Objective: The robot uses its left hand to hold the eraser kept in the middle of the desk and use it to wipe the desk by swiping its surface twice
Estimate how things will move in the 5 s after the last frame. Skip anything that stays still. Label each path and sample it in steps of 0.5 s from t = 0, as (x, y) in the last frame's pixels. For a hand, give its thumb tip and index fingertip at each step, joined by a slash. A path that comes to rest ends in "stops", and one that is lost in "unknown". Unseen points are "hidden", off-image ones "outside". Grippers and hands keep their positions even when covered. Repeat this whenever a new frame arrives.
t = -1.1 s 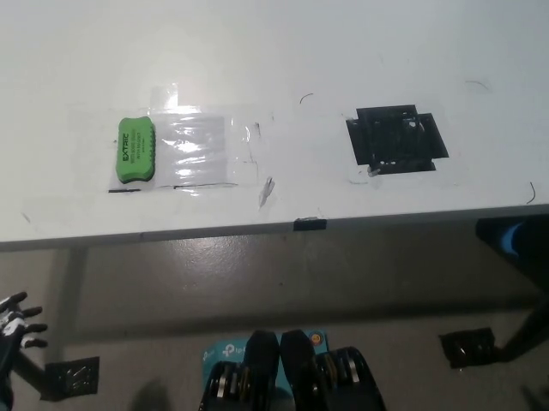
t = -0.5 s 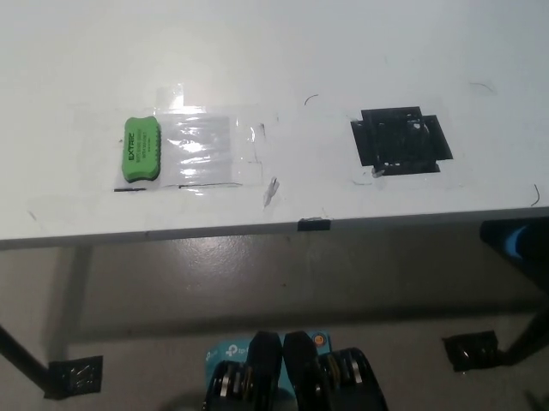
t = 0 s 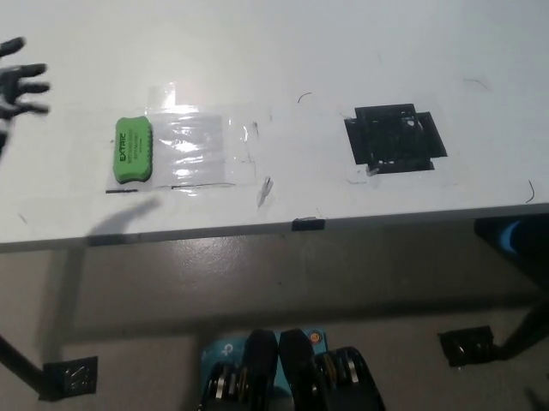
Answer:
green eraser: (136, 149) (136, 149) (136, 149) (136, 149) (136, 149) (136, 149) (136, 149) (132, 152) (161, 151) (175, 150) (216, 151)
left hand: (17, 104)/(22, 42) (144, 86)/(112, 47) (208, 115)/(171, 69) (203, 154)/(167, 98) (165, 155)/(130, 94) (185, 170)/(148, 113) (178, 177)/(136, 127) (176, 187)/(128, 145) (201, 194)/(159, 144) (214, 191)/(176, 141) (257, 194)/(219, 144)

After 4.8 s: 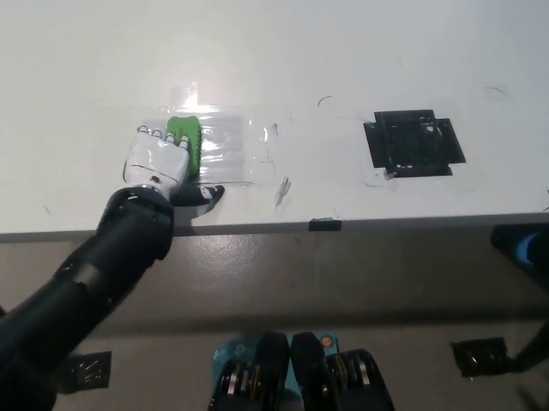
green eraser: (183, 149) (267, 153) (307, 160) (332, 164) (322, 164) (244, 156) (154, 155) (109, 161) (112, 159) (119, 158) (119, 158)
left hand: (223, 189)/(185, 141) (309, 202)/(269, 149) (347, 213)/(310, 156) (371, 221)/(335, 160) (360, 218)/(324, 159) (284, 197)/(242, 151) (198, 193)/(154, 150) (158, 199)/(107, 158) (161, 196)/(110, 156) (138, 112)/(91, 68) (93, 132)/(63, 75)
right hand: outside (533, 287)/(547, 284) (521, 282)/(538, 277) (513, 277)/(530, 271) (516, 281)/(533, 274) (528, 296)/(544, 289) outside outside outside outside outside

